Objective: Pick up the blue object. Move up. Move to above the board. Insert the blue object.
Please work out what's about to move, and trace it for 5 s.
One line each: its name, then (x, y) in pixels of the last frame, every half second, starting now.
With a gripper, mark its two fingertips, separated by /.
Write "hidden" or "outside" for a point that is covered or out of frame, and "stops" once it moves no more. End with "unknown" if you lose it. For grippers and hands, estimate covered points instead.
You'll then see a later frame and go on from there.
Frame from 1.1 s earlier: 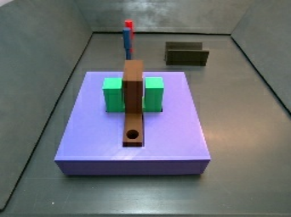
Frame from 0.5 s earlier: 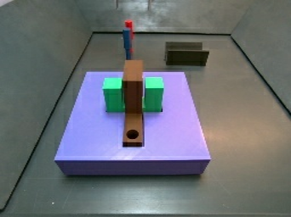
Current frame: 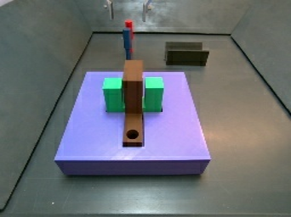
blue peg: (127, 44) (127, 44) (128, 44) (130, 43) (129, 45) (129, 43) (128, 36) (126, 5) hidden hidden hidden
gripper: (143, 20)/(113, 19) (143, 30)/(113, 29) (142, 39)/(113, 39) (136, 38)/(123, 38) (136, 40)/(123, 40) (135, 40)/(122, 40) (135, 30)/(121, 30) outside outside outside outside

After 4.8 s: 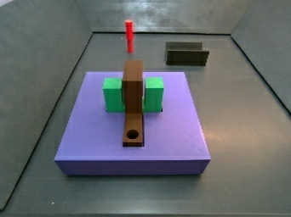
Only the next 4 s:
blue peg: hidden (142, 8) (139, 70) (140, 85) (140, 95) (137, 100) (134, 104) (132, 112) (132, 120)
gripper: outside outside (154, 61)/(122, 61) (153, 79)/(123, 77) (157, 92)/(129, 88) (150, 96)/(122, 92) (149, 97)/(121, 93) (142, 106)/(115, 102) (149, 117)/(124, 113)

